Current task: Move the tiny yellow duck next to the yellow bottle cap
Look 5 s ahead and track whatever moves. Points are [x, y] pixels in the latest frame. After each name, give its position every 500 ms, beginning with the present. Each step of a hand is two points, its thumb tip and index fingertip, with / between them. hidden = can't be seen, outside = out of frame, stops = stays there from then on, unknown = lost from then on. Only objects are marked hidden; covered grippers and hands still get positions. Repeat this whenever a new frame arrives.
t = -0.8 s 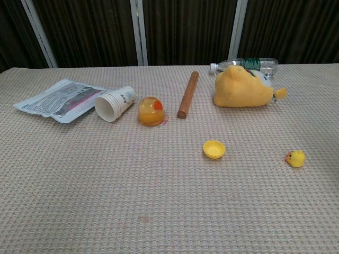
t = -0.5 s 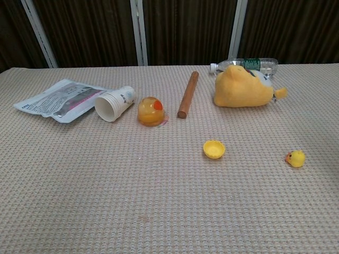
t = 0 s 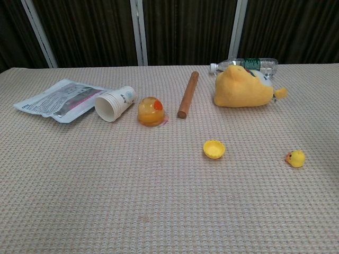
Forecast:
robot hand: outside outside [297, 146]/[273, 98] [255, 163]/[242, 132] [253, 164]/[243, 138] [263, 161]/[254, 137] [271, 163]/[263, 140] [276, 160]/[270, 139] [284, 161]/[279, 141] [290, 162]/[288, 145] [292, 162]/[290, 147]

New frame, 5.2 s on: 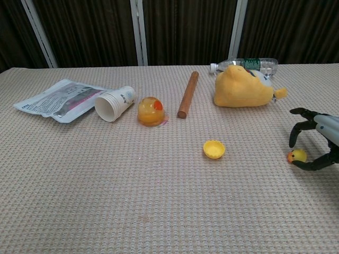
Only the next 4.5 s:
tiny yellow duck: [298, 157] [301, 157] [287, 146] [254, 143] [227, 141] [220, 145] [217, 147] [215, 147] stops
robot hand: [292, 162]/[291, 147] [297, 163]/[296, 150] [283, 151]/[282, 138] [251, 150]/[249, 135] [225, 147]/[222, 134] [217, 151]/[215, 138] [214, 153]/[212, 140] [214, 159]/[207, 136] [239, 149]/[219, 102] [264, 131]/[236, 69]

